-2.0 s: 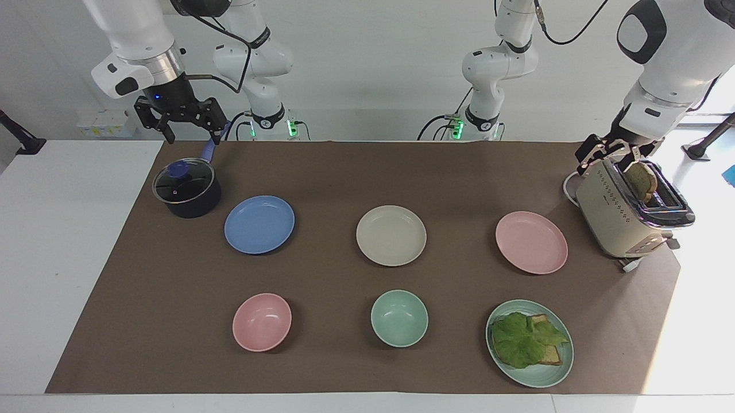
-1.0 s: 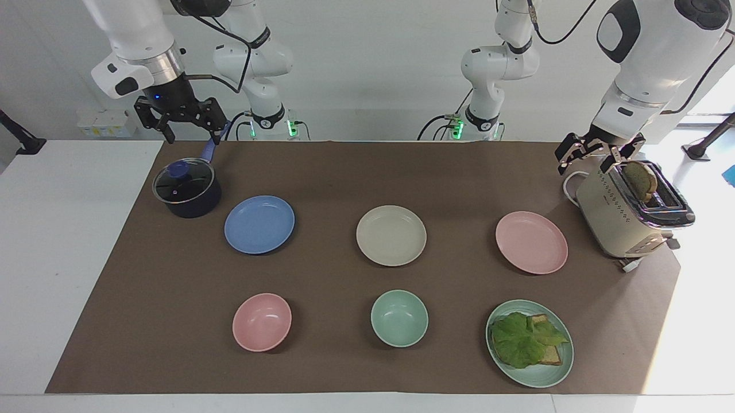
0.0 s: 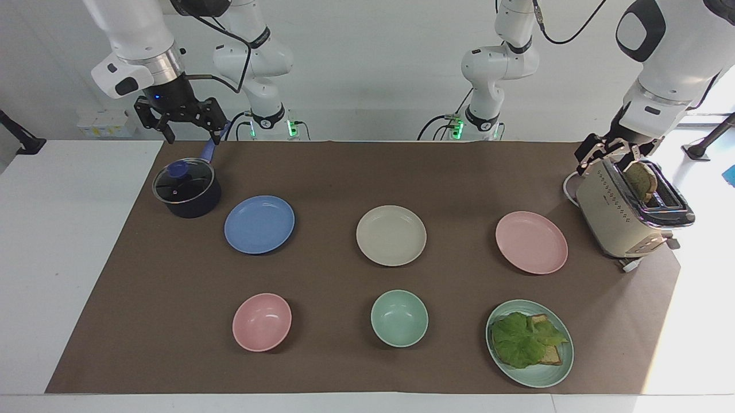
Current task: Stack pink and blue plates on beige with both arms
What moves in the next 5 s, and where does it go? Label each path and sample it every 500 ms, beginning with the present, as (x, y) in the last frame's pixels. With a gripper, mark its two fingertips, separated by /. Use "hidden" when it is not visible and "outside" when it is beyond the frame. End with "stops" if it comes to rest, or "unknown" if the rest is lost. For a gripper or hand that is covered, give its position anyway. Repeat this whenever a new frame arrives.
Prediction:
pink plate: (532, 242) (532, 242) (532, 242) (532, 242) (532, 242) (529, 241) (514, 221) (445, 215) (400, 234) (392, 234) (392, 234)
robot's left gripper: (582, 173)/(620, 169) (563, 212)/(595, 208) (560, 232)/(589, 226) (548, 234)/(572, 224) (548, 233)/(562, 225) (555, 224)/(556, 224) (546, 200)/(547, 199) (474, 197)/(475, 197) (431, 222)/(432, 222) (434, 229)/(450, 224) (525, 227)/(557, 222)
robot's right gripper: (174, 141)/(216, 142) (174, 141)/(216, 142) (174, 141)/(216, 142) (174, 141)/(216, 142) (174, 141)/(216, 142) (174, 141)/(216, 142) (174, 141)/(216, 142) (174, 141)/(216, 142) (172, 140)/(214, 142) (171, 140)/(213, 142) (166, 153)/(208, 155)

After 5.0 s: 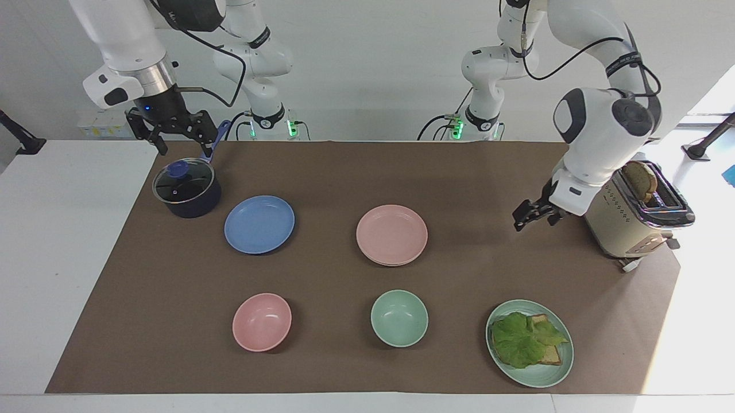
blue plate: (260, 224) (260, 224) (260, 224) (260, 224) (260, 224) (264, 227) (281, 228) (332, 216) (370, 215) (386, 226) (390, 231)
robot's left gripper: (518, 228)/(549, 223) (584, 196)/(625, 197) (579, 193)/(621, 194) stops
robot's right gripper: (166, 152)/(208, 154) (189, 189)/(226, 190) (210, 216)/(243, 217) (211, 229)/(242, 230) (219, 227)/(236, 227) (232, 228)/(234, 228) (239, 227)/(240, 227) (286, 216)/(287, 215) (336, 209)/(337, 209) (352, 226)/(354, 226) (356, 228)/(358, 227)

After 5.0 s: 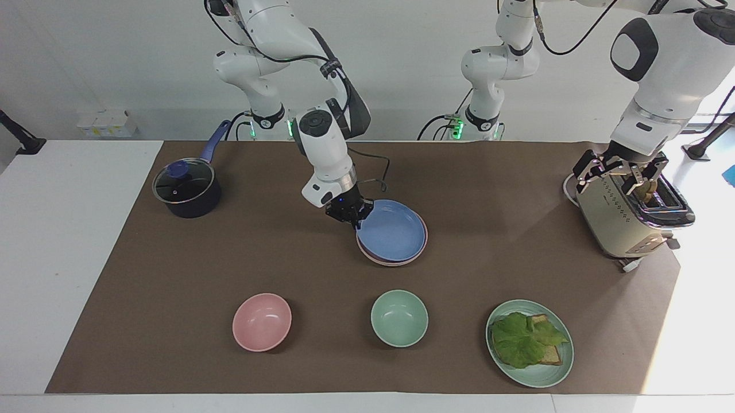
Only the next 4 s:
robot's right gripper: (356, 228)/(358, 227) (348, 227)/(368, 225) (329, 221)/(361, 217) (243, 199)/(280, 199) (157, 182)/(198, 186) (135, 154)/(177, 159) (131, 150)/(174, 154) (135, 148)/(176, 153) (156, 147)/(197, 150)

